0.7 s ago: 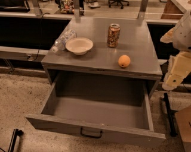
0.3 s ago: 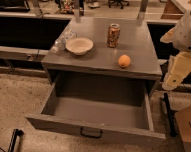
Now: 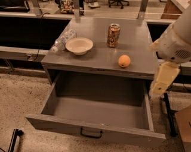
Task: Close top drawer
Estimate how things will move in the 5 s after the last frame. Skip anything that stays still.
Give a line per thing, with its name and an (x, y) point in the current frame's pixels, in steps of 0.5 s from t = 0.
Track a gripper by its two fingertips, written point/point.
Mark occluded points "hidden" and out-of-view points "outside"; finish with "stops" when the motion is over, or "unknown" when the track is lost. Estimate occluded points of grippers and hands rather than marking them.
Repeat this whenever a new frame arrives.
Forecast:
gray drawer with black handle: (97, 107) (97, 107) (97, 107) (97, 107) (97, 107) (97, 107) (97, 107) (97, 107) (97, 107) (98, 103) (98, 99)
gripper with yellow fingers: (150, 47)/(153, 96) (136, 62)/(138, 108) (130, 75)/(133, 117) (129, 89)/(131, 123) (125, 105)/(126, 126) (121, 121)/(122, 129) (120, 130)/(120, 133) (119, 135)/(119, 138) (118, 140)/(117, 143) (113, 135)/(113, 138) (113, 128)/(112, 131)

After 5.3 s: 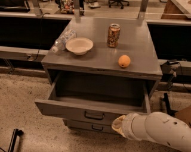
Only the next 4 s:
gray drawer with black handle: (98, 98) (98, 97) (99, 93) (100, 89) (100, 88) (100, 87) (100, 86) (100, 85) (100, 85)
gripper with yellow fingers: (113, 124)/(112, 126) (114, 121)/(114, 123) (117, 113)/(117, 115) (116, 106)/(116, 108) (116, 103)/(115, 105) (115, 101)/(115, 104) (115, 100)/(115, 102) (115, 99)/(115, 102) (115, 99)/(115, 101)

